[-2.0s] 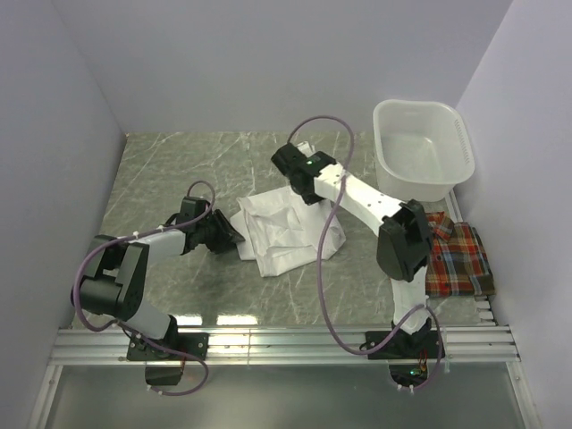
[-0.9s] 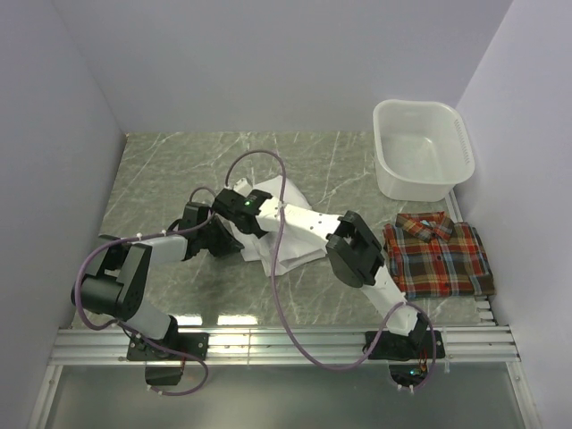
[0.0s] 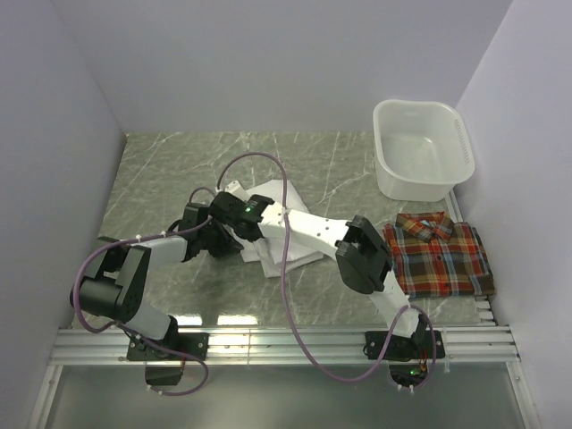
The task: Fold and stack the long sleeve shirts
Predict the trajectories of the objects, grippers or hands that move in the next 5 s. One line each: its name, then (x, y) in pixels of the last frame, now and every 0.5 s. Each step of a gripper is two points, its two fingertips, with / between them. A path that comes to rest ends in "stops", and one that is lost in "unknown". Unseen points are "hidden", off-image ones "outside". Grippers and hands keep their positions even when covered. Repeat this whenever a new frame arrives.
robot's left gripper: (242, 247)/(242, 247) (242, 247)/(242, 247) (241, 248)/(241, 248) (223, 235)/(233, 226) (240, 194)/(243, 191) (250, 200)/(251, 199) (248, 196)/(248, 196) (238, 186)/(244, 182) (270, 218)/(281, 215) (278, 277)/(284, 275) (280, 269)/(288, 268)
robot's right gripper: (263, 228)/(263, 228) (258, 232)/(258, 232) (259, 234)/(264, 230) (261, 226)/(270, 223) (249, 239)/(256, 238) (257, 267)/(262, 267) (261, 271)/(266, 271) (267, 256)/(274, 255) (301, 235)/(307, 237) (307, 241)/(312, 245) (294, 204)/(299, 207)

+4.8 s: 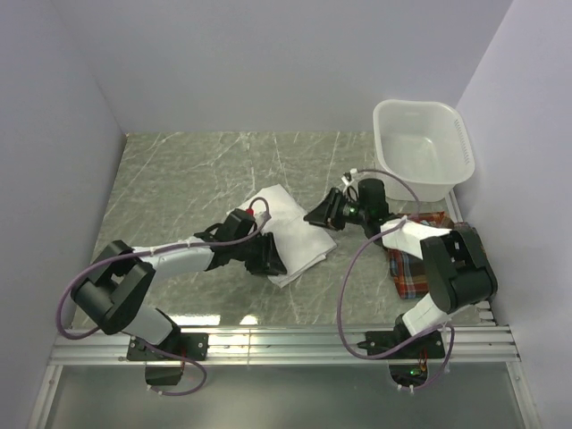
white collared shirt: (280, 235) (280, 236) (280, 236) (280, 237) (280, 237) (280, 238) (280, 238) (278, 238) (277, 238) (275, 233) (261, 224)
robot's left gripper: (278, 273)/(286, 271) (277, 280)/(284, 279) (276, 262)/(283, 261) (247, 219)/(252, 216) (244, 225)/(249, 221) (245, 226)/(249, 222) (244, 226)/(248, 222) (242, 227)/(248, 220) (228, 227)/(245, 214) (236, 227)/(249, 219) (237, 181)/(255, 175)
robot's right gripper: (304, 218)/(308, 221) (289, 212)/(294, 216) (284, 186)/(288, 191) (265, 176)/(269, 181) (269, 187)/(273, 192) (246, 179)/(250, 184) (257, 190)/(261, 196) (285, 182)/(291, 187) (312, 218)/(324, 221) (311, 241)/(323, 243) (257, 269)/(270, 268)

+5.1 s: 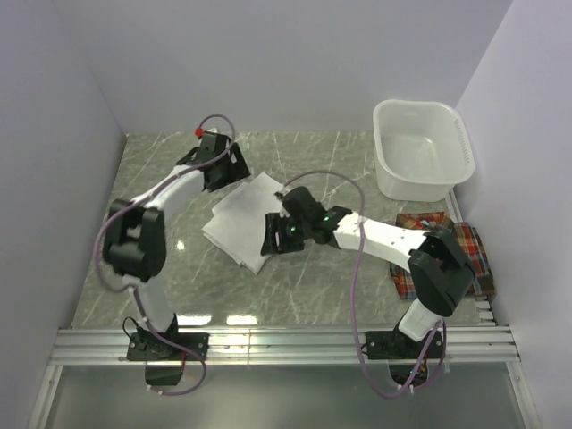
robot's left gripper: (224, 185)/(248, 174) (222, 254)/(242, 240) (236, 257)/(244, 251) (208, 234)/(222, 226) (215, 212)/(246, 211) (268, 238)/(292, 255) (283, 239)/(298, 254) (286, 247)/(286, 247) (287, 246)/(287, 246) (290, 247)/(290, 247) (291, 249)/(292, 249)
robot's right gripper: (263, 252)/(278, 251) (295, 194)/(314, 194) (293, 206)/(309, 205) (286, 238)/(300, 241) (305, 223)/(326, 227) (339, 222)/(358, 233) (344, 224)/(362, 236) (340, 223)/(355, 238) (302, 226)/(313, 243) (278, 220)/(288, 236) (276, 230)/(278, 233)

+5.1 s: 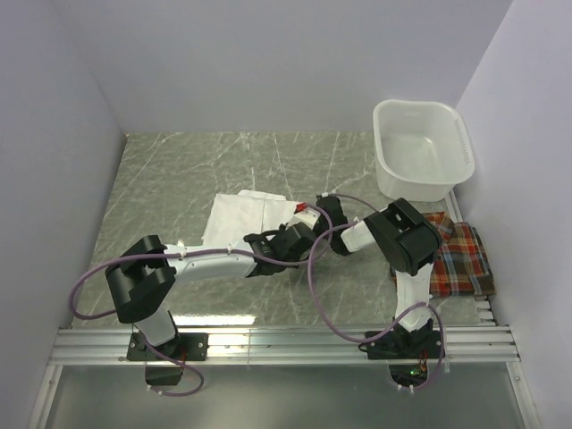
white collared shirt: (254, 228) (264, 231) (293, 229) (340, 189) (348, 179) (312, 207) (299, 221) (297, 228) stops
robot's left gripper: (290, 249)/(295, 251) (258, 216)/(286, 222) (197, 217)/(225, 212) (188, 221)/(215, 214) (182, 219)/(210, 211) (174, 217)/(201, 207) (163, 217)/(189, 204) (164, 216)/(190, 203) (188, 228)/(211, 213) (236, 245)/(257, 231) (248, 250)/(254, 244)
robot's right gripper: (277, 233)/(277, 233) (287, 234)/(287, 234) (317, 228)/(317, 228) (366, 171)/(366, 171) (318, 189)/(318, 189) (292, 225)/(292, 225) (284, 242)/(284, 241) (270, 266)/(273, 251) (271, 257)/(283, 241) (294, 246)/(302, 242) (285, 269)/(291, 266)

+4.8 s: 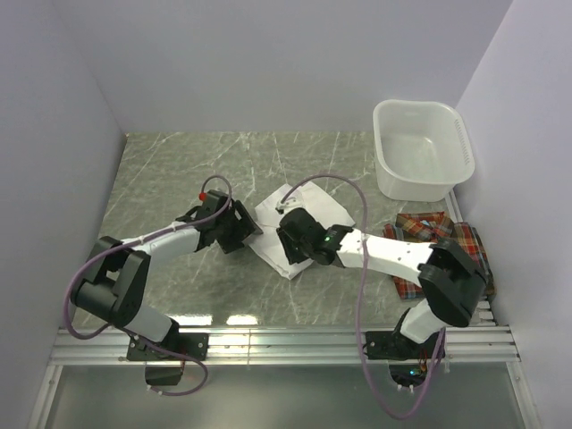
white collared shirt: (298, 229) (295, 235) (286, 235) (276, 229) (274, 228) (261, 225) (240, 224) stops
red plaid shirt: (439, 256) (439, 256) (439, 256) (439, 256) (439, 256) (439, 256) (439, 256) (432, 255) (400, 249) (368, 243) (354, 239)
robot's left gripper: (244, 244)/(261, 231) (251, 248)/(251, 248) (232, 234)/(233, 234) (215, 235)/(233, 220) (239, 245)/(241, 243) (218, 234)/(219, 234) (170, 239)/(190, 223) (157, 223)/(181, 207) (160, 223)/(183, 207) stops
robot's right gripper: (287, 254)/(294, 251) (281, 279)/(286, 276) (279, 279)/(287, 273) (312, 213)/(324, 214) (321, 227)/(327, 228) (334, 227)/(344, 230) (376, 230)/(400, 239) (384, 248)/(403, 255) (386, 251)/(386, 251) (320, 240)/(320, 240) (294, 229)/(305, 232)

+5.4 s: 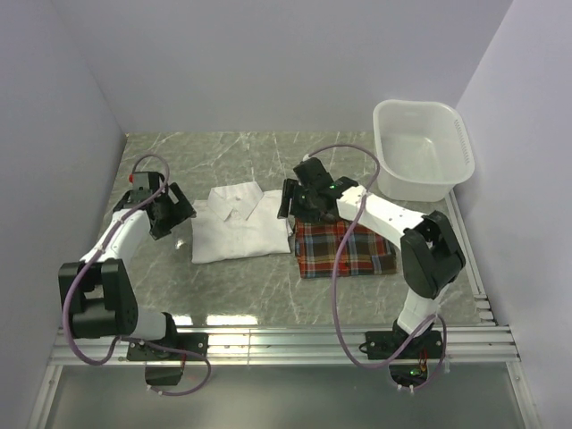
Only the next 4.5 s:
white collared shirt: (240, 224) (240, 224) (240, 224) (239, 224) (242, 223) (278, 208) (320, 211) (346, 228) (347, 235) (347, 237)
robot's left gripper: (171, 231)/(194, 215) (180, 241)/(201, 226) (186, 237)/(205, 223) (198, 232)/(203, 229) (204, 232)/(204, 232) (232, 204)/(232, 204) (292, 207)/(292, 207) (314, 227)/(314, 227) (304, 238)/(308, 237) (293, 230)/(313, 224)
robot's right gripper: (279, 217)/(297, 220) (274, 225)/(293, 227) (268, 225)/(285, 227) (269, 226)/(274, 227) (271, 225)/(271, 225) (294, 201)/(294, 201) (367, 200)/(367, 200) (383, 227)/(383, 227) (383, 238)/(388, 239) (380, 218)/(393, 224)

